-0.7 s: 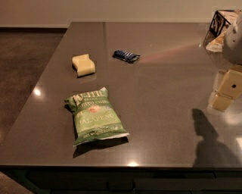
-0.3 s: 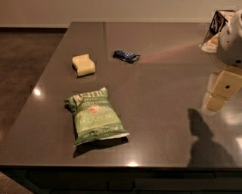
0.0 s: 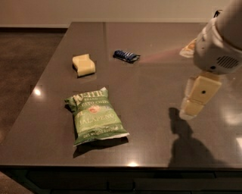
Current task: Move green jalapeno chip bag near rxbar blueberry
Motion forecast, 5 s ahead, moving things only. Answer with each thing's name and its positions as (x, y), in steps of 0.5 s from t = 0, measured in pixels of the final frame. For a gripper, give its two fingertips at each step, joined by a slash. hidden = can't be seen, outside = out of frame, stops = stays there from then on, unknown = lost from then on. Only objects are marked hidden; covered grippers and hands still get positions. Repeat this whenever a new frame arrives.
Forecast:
green jalapeno chip bag: (96, 117) (96, 117) (96, 117) (96, 117) (96, 117) (100, 109) (114, 92) (131, 73) (138, 62) (141, 56) (141, 57)
robot gripper with tan fingers: (185, 117)/(181, 54) (150, 131)/(147, 68) (121, 141)/(123, 82) (101, 147)/(109, 94) (96, 146)/(104, 101) (102, 128)/(106, 114) (117, 106)/(120, 97) (133, 84)/(135, 76) (140, 72)/(142, 65) (143, 66)/(145, 59) (144, 66)/(146, 59)

